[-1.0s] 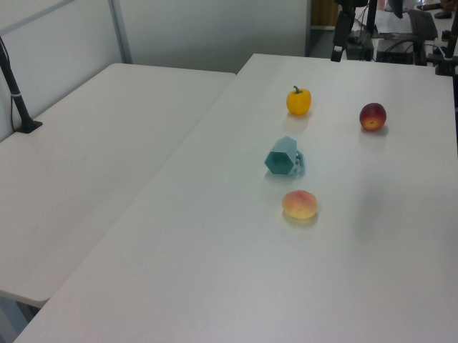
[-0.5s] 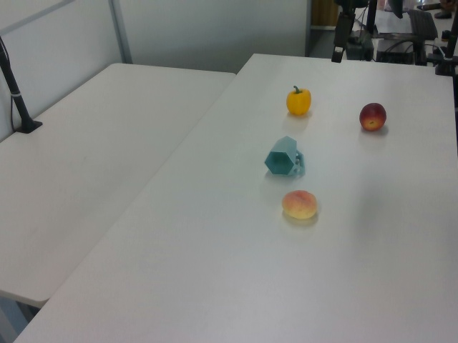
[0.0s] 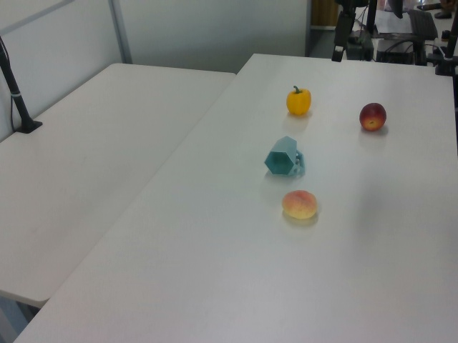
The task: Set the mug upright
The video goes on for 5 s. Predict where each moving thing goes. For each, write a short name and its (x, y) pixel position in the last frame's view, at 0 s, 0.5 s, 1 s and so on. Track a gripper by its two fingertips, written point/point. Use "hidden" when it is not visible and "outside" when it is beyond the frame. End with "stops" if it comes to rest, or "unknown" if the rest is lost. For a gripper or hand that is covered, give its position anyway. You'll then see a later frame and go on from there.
teal hexagonal mug: (285, 157) (285, 157) (285, 157) (285, 157) (285, 157) (285, 157) (285, 157) (285, 157) (286, 155) (289, 152) (294, 143)
gripper: (340, 50)/(336, 61) (339, 52)/(335, 63) (330, 68)/(322, 82) (319, 82)/(307, 102) (303, 104)/(288, 127) (292, 126)/(278, 152) (287, 136)/(276, 163) (291, 133)/(279, 160) (293, 131)/(283, 155) (294, 137)/(291, 146) (296, 135)/(294, 137)

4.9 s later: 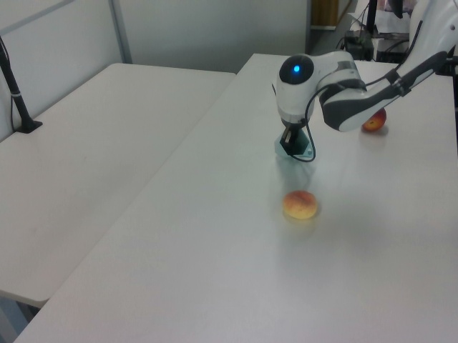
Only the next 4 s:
teal hexagonal mug: (294, 144) (296, 135) (310, 126) (321, 139) (321, 147) stops
gripper: (296, 135)/(294, 138) (297, 128)/(296, 130) (310, 121)/(309, 122) (321, 138)/(321, 139) (323, 142)/(322, 146) (316, 124)/(315, 138) (328, 71)/(319, 83) (344, 60)/(328, 70) (340, 53)/(334, 64)

